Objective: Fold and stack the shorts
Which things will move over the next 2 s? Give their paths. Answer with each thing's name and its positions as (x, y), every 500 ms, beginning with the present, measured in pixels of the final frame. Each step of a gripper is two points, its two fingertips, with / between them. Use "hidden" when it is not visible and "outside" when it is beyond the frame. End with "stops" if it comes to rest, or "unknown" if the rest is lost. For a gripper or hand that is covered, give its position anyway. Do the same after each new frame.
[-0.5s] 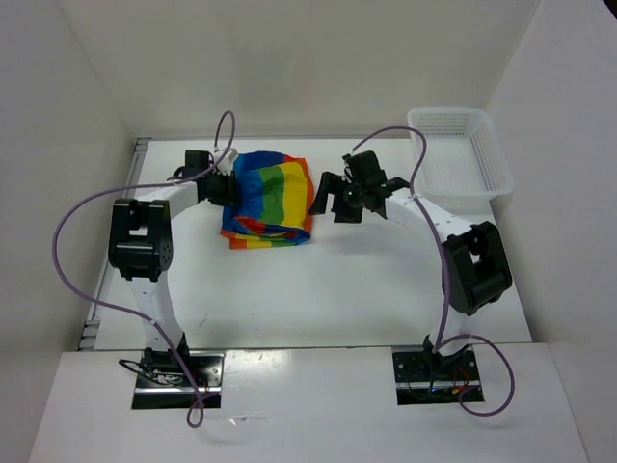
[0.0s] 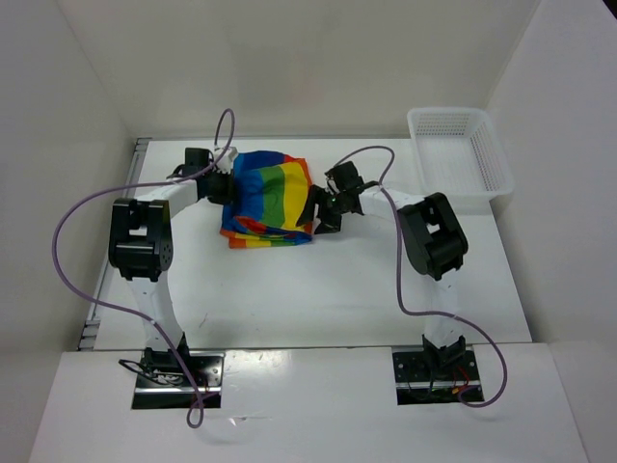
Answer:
rainbow striped shorts: (269, 200) (267, 195) (287, 216) (296, 222) (297, 223)
robot's left gripper: (238, 200)/(238, 200) (238, 193)/(238, 193) (238, 217)/(249, 218) (222, 198)/(245, 202) (216, 183)/(241, 190)
robot's right gripper: (297, 225)/(315, 231) (300, 229)/(300, 229) (327, 246)/(328, 246) (337, 225)/(367, 230) (382, 206)/(414, 217)

